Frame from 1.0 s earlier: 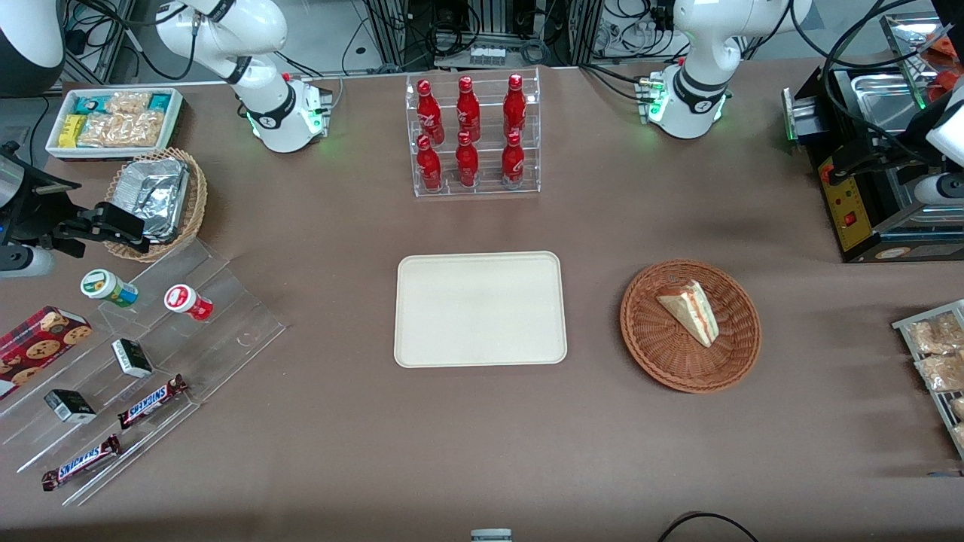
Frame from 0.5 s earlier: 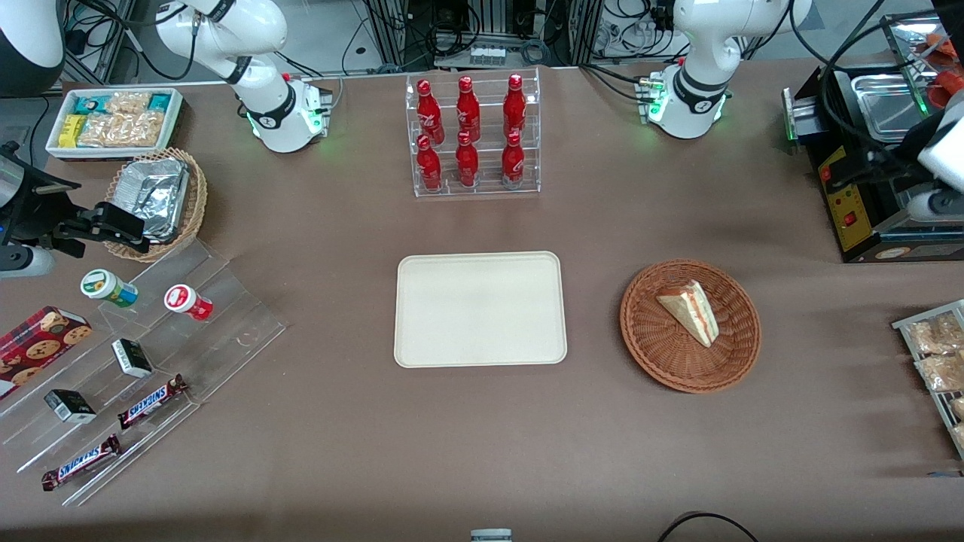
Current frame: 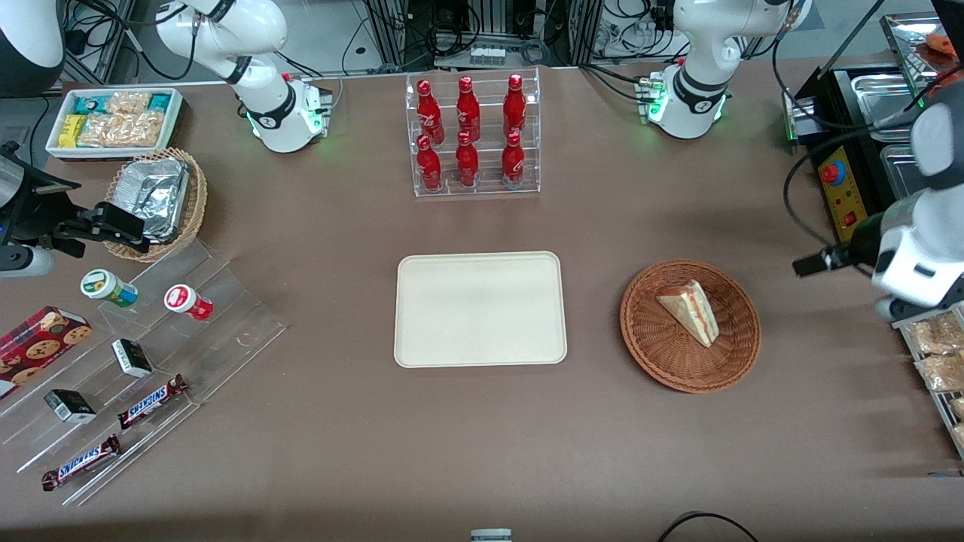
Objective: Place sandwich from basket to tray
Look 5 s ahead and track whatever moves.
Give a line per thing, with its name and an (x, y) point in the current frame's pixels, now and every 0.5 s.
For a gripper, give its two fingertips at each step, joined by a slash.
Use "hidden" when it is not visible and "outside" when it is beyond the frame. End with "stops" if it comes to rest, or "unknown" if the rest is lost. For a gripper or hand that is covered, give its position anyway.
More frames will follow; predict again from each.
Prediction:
wrapped triangular sandwich: (690, 312) (690, 312) (690, 312) (690, 312) (690, 312) (690, 312) (694, 314) (704, 320) (676, 328) (617, 337) (566, 331)
gripper: (798, 267)/(849, 250) (754, 320)/(788, 289) (703, 335)/(729, 302) (688, 327)/(714, 296) (685, 322)/(710, 291) (678, 316)/(702, 287) (684, 307)/(693, 297) (705, 301)/(710, 296) (674, 311)/(679, 306) (600, 315)/(606, 311) (558, 305)/(564, 302)

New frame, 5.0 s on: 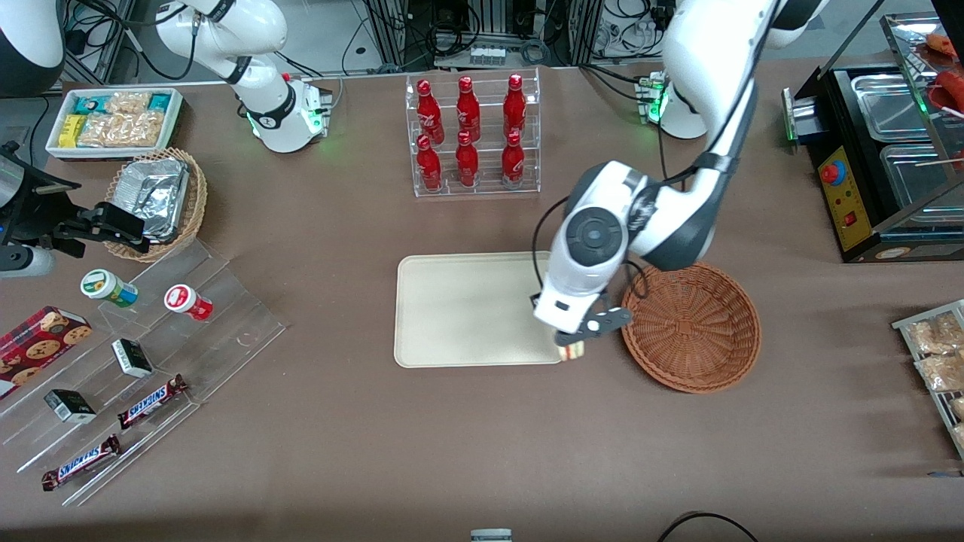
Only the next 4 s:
wrapped triangular sandwich: (566, 331) (529, 315) (518, 310) (512, 309) stops
gripper: (558, 305)/(564, 302) (524, 291)/(530, 290) (515, 292)/(521, 290) (508, 293)/(514, 292) (499, 297)/(522, 293) (517, 297)/(561, 284) (586, 283)/(635, 262) (683, 254)/(737, 233) (786, 210)/(846, 196)

